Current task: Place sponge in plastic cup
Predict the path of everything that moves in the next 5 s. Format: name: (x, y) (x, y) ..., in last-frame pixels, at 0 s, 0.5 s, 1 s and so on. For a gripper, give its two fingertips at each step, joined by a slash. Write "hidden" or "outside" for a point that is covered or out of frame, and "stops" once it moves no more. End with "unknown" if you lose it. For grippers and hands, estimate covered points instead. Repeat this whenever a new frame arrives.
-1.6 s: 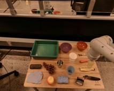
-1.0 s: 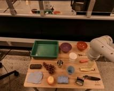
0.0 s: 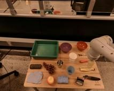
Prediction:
robot's right gripper: (89, 67)/(85, 54) (89, 67)/(85, 54) (88, 68)/(85, 55) (85, 71)/(82, 57) (81, 76)/(76, 61) (81, 79)/(75, 65) (81, 79)/(75, 65) (79, 84)/(73, 69) (74, 88)/(68, 72) (71, 90)/(64, 75) (68, 90)/(62, 76)

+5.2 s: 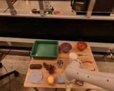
blue sponge: (63, 80) (63, 80) (63, 80) (63, 80) (63, 80) (63, 80) (64, 81) (64, 81) (65, 80) (66, 76) (68, 73)
robot's right gripper: (68, 90)/(61, 76) (66, 90)/(60, 76) (65, 89)/(60, 75) (65, 89)/(60, 75) (64, 88)/(60, 75) (64, 89)/(59, 75) (63, 88)/(59, 76) (62, 84)/(60, 81) (62, 81)/(62, 80) (63, 77)/(63, 76) (62, 72)/(62, 72)

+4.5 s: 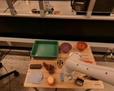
blue sponge: (66, 76) (68, 73) (69, 70) (70, 68) (71, 68) (73, 68) (72, 69) (72, 70) (71, 69) stops
robot's right gripper: (63, 77)/(63, 76) (62, 72)/(62, 72) (64, 69)/(64, 68) (66, 67)/(66, 67) (68, 67)/(68, 67) (69, 68)/(69, 67) (70, 69)/(69, 68) (68, 70)/(68, 69) (68, 69)/(68, 68) (68, 69)/(68, 68) (69, 72)/(67, 64)

